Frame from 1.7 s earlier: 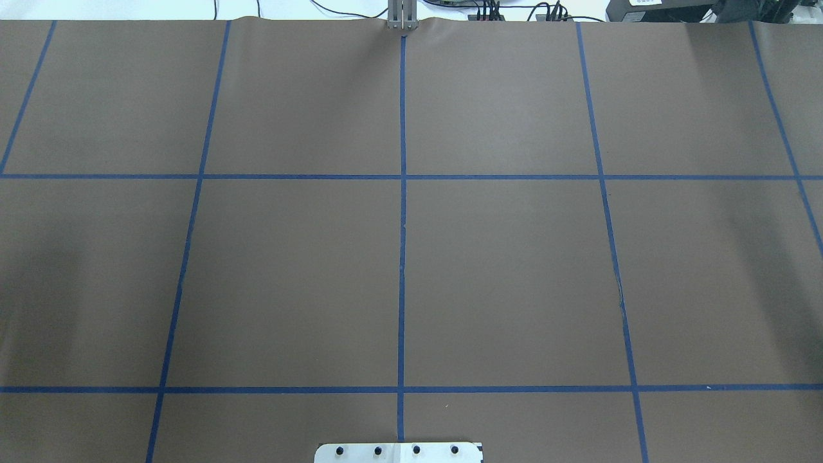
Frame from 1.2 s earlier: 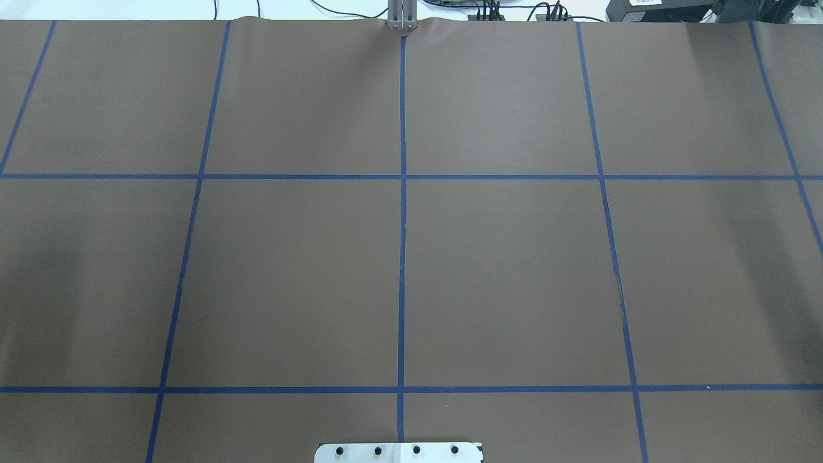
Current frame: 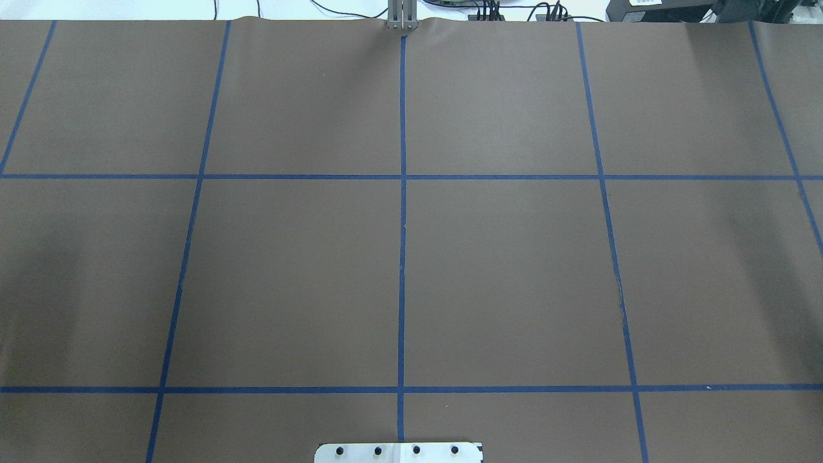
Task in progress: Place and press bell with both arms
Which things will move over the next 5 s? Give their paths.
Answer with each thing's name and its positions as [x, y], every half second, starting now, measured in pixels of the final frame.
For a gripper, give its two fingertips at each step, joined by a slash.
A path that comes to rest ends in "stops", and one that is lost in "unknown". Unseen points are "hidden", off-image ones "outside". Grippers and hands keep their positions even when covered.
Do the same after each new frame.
light blue bell: hidden hidden hidden hidden hidden [93, 217] [179, 197] [299, 187] [368, 196] [392, 205] [393, 213]
robot's left gripper: outside outside outside outside outside [31, 237]/[63, 242] [162, 190]/[196, 191] [289, 181]/[321, 179] [357, 189]/[388, 185] [379, 204]/[409, 198] [374, 202]/[412, 197]

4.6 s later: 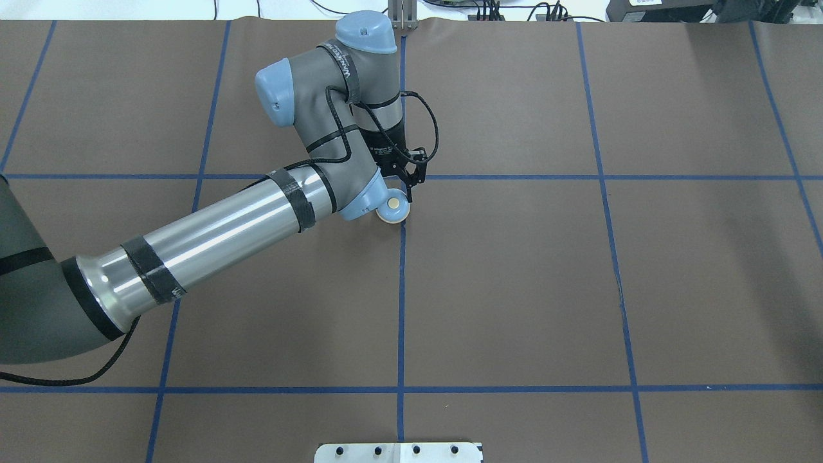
robot's left gripper: [379, 204]/[409, 198] [372, 201]/[413, 196] [368, 177]/[414, 170] [319, 129]/[367, 120] [165, 115]/[215, 117] outside/[42, 108] outside outside outside stops
robot's right gripper: outside outside outside outside outside [694, 128]/[742, 123] [520, 161]/[573, 159] [445, 154]/[498, 153] [380, 174]/[428, 173] [384, 192]/[394, 192] [390, 204]/[390, 204]

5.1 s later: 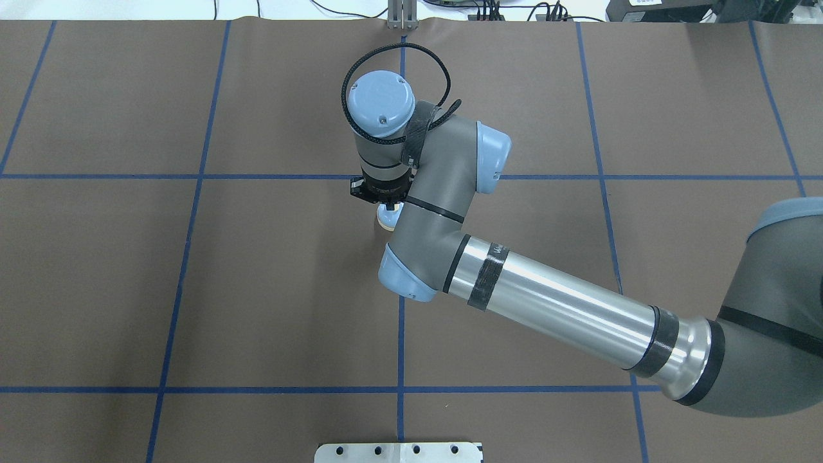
robot's right gripper: [390, 206]/[390, 206] [392, 211]/[392, 211] [386, 202]/[386, 202] [382, 169]/[404, 170] [459, 118]/[511, 120] [601, 85]/[652, 78] [760, 104]/[809, 90] outside outside stops

